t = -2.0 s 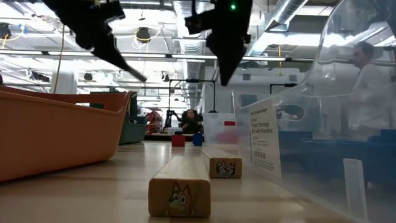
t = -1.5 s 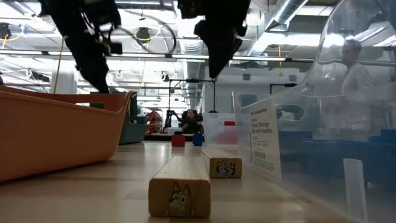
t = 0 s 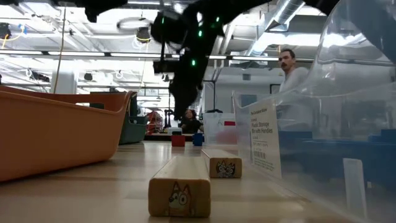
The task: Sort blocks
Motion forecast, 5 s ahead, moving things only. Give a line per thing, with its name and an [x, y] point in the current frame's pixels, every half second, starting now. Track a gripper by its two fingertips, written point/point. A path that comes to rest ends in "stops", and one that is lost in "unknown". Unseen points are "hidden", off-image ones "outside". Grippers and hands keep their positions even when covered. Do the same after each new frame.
red wedge block: [178, 141] [180, 141] [182, 141] [184, 141] [184, 144] [191, 144] [191, 144] [191, 144] [189, 144] [184, 144] [183, 144]
robot's left gripper: [128, 1]/outside [123, 2]/outside [123, 2]/outside [123, 4]/outside [123, 4]/outside [122, 5]/outside [122, 7]/[120, 0] [114, 3]/outside stops
robot's right gripper: [175, 119]/[179, 113] [172, 123]/[182, 120] [167, 141]/[179, 138] [175, 148]/[184, 143] [188, 153]/[184, 145] [184, 122]/[187, 118] [200, 143]/[208, 133] [187, 117]/[201, 117] [184, 130]/[200, 131] [175, 140]/[192, 140] [174, 148]/[190, 146]

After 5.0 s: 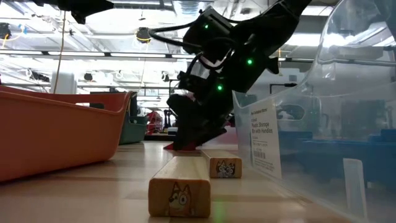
red wedge block: [183, 144] [185, 138] [206, 107] [232, 81] [238, 102] [233, 122] stops
robot's right gripper: [174, 148]/[190, 146] [178, 148]/[183, 147] [190, 100]/[194, 101] [238, 87]/[243, 86] [235, 104]/[238, 103] [235, 119]/[240, 119] [231, 117]/[240, 116] [202, 79]/[210, 79] [181, 103]/[186, 100] [196, 127]/[197, 119] [199, 131]/[196, 124]

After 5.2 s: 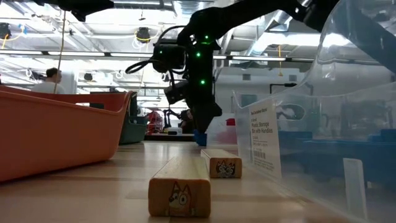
blue rectangular block: [200, 138] [209, 142] stops
robot's left gripper: [114, 4]/outside [114, 4]/outside [114, 5]/outside [112, 4]/outside [110, 12]/[104, 3] [100, 9]/outside [93, 1]/outside [93, 1]/outside [97, 6]/outside [98, 9]/outside [98, 9]/[92, 0]
robot's right gripper: [201, 137]/[198, 130] [193, 128]/[191, 124] [201, 121]/[207, 119] [206, 122]/[213, 118] [201, 117]/[213, 110] [198, 116]/[210, 108] [189, 41]/[201, 43] [199, 74]/[213, 77] [206, 130]/[224, 129] [197, 137]/[215, 137] [199, 148]/[215, 147]

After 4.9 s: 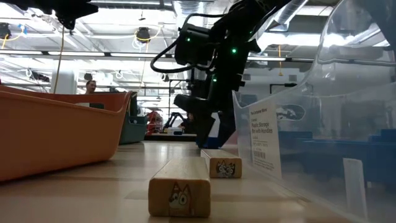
blue rectangular block: [209, 142] [210, 142] [245, 106] [280, 70] [283, 108] [291, 142] stops
robot's left gripper: [98, 9]/outside [98, 9]/[92, 1] [98, 10]/[92, 2] [99, 13]/[94, 4] [99, 13]/[94, 4] [99, 11]/[94, 3] [98, 16]/[93, 9] [98, 17]/[93, 9] [99, 19]/[96, 12] [99, 22]/[97, 16] [99, 23]/[97, 17]
robot's right gripper: [198, 147]/[216, 145] [209, 146]/[214, 145] [237, 62]/[237, 65] [302, 66]/[303, 71] [300, 38]/[306, 59] [250, 85]/[257, 88] [248, 124]/[245, 127] [263, 112]/[260, 116] [290, 130]/[282, 132] [282, 123]/[272, 127] [282, 143]/[272, 145]

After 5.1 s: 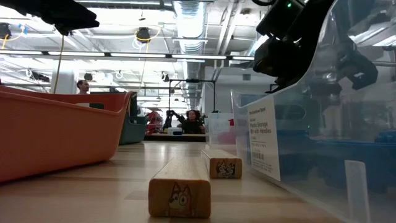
blue rectangular block: [291, 144] [291, 144] [291, 144] [291, 144] [292, 144] [293, 144] [294, 143] [291, 98] [286, 71] [280, 76] [291, 92]
robot's left gripper: [99, 23]/[97, 17] [99, 24]/[97, 19] [99, 24]/[97, 19] [99, 24]/[97, 18] [99, 24]/[97, 18] [99, 25]/[97, 19] [99, 25]/[97, 19] [99, 25]/[97, 19] [99, 25]/[97, 19] [118, 35]/[114, 27] [121, 58]/[117, 50]
robot's right gripper: [284, 146]/[275, 147] [300, 144]/[295, 143] [301, 114]/[299, 116] [328, 129]/[324, 128] [315, 147]/[312, 141] [314, 155]/[312, 147] [319, 159]/[317, 155] [313, 121]/[312, 121] [288, 24]/[283, 35] [303, 90]/[299, 94] [307, 92]/[302, 96]

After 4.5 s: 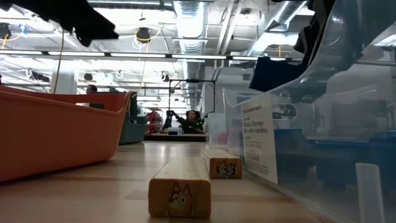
blue rectangular block: [280, 76] [291, 92] [307, 112] [334, 141] stops
wooden block with two cartoon dogs: [222, 164] [222, 164] [222, 164] [222, 164] [222, 164] [222, 164] [222, 164] [222, 164] [222, 162] [207, 155] [192, 149]
robot's left gripper: [118, 35]/[114, 27] [121, 58]/[117, 50] [121, 59]/[114, 51] [128, 66]/[120, 58] [161, 77]/[153, 70] [191, 99]/[182, 91] [195, 140]/[182, 133] [207, 140]/[196, 132] [216, 150]/[208, 145] [205, 152]/[201, 151] [189, 142]/[185, 145]
robot's right gripper: [303, 90]/[299, 94] [307, 92]/[302, 96] [311, 91]/[300, 101] [288, 26]/[286, 32] [272, 46]/[278, 47] [272, 36]/[278, 38] [276, 29]/[282, 31] stops

